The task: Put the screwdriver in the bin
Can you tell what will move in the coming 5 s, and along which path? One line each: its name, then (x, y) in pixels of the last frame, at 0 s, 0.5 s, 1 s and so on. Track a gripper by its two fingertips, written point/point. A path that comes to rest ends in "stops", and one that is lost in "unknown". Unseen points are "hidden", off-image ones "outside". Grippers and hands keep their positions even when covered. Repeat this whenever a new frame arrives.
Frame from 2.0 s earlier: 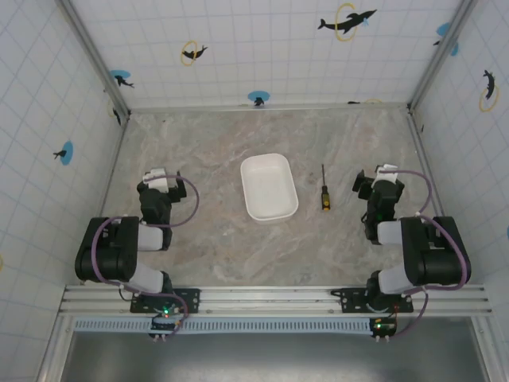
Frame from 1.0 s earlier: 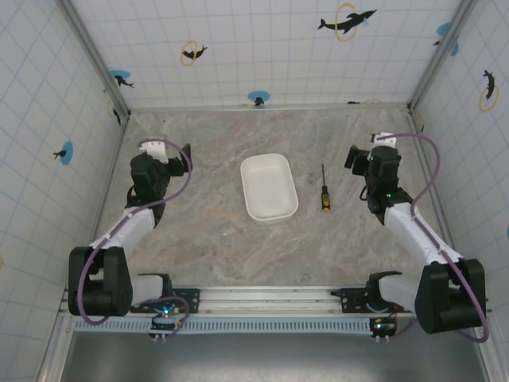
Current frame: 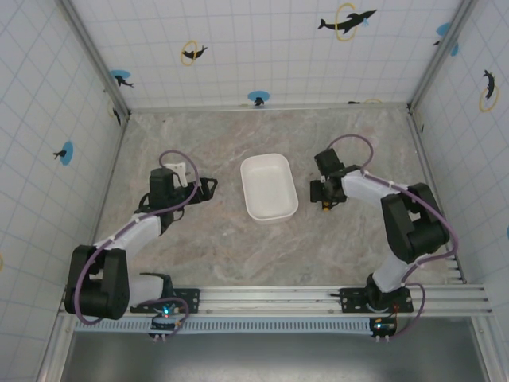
black and yellow screwdriver: (324, 189) (316, 179) (301, 161) (287, 144) (273, 175) (273, 187) (273, 192) stops
robot's left gripper: (195, 186)/(216, 182) (196, 188)/(217, 184) (197, 188)/(217, 184) (200, 185)/(220, 182) (203, 185)/(222, 182) (203, 185)/(222, 183) (203, 185)/(222, 183) (202, 186)/(221, 184) (177, 160)/(203, 160) (165, 167)/(193, 169) (156, 169)/(185, 169)
robot's right gripper: (313, 195)/(331, 195) (318, 198)/(328, 198) (322, 191)/(329, 192) (284, 160)/(292, 160) (269, 186)/(276, 186) (270, 196)/(277, 195) (270, 201)/(278, 200) (267, 198)/(280, 197) (295, 171)/(313, 165) (365, 171)/(384, 172) (371, 175)/(389, 178)

